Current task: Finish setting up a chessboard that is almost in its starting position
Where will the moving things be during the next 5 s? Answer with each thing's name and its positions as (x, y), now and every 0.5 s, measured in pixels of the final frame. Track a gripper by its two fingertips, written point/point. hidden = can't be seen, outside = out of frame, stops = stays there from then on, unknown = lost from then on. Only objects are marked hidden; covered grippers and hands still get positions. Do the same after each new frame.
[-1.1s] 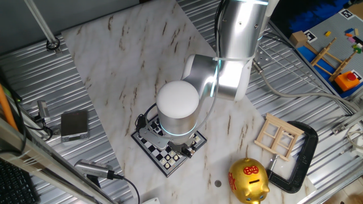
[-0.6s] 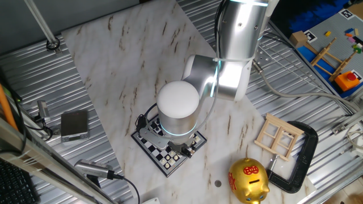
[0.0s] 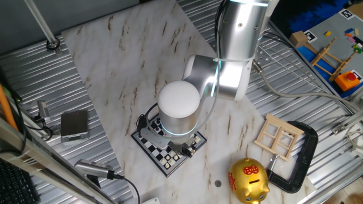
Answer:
gripper: (181, 153)/(179, 152) (182, 153)/(180, 152) (182, 153)/(180, 152) (182, 153)/(180, 152) (182, 152)/(180, 151) (183, 153)/(179, 151) (183, 153)/(179, 150) (185, 152)/(181, 149) (182, 147)/(178, 144) (170, 143)/(170, 143) (170, 143)/(170, 143)

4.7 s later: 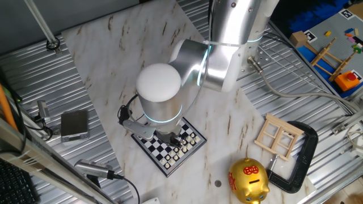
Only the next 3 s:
gripper: (170, 144)/(170, 144) (170, 144)/(170, 144) (163, 134)/(163, 134) (155, 126)/(155, 126) (155, 127)/(155, 127) (150, 116)/(150, 116) (144, 105)/(144, 105)

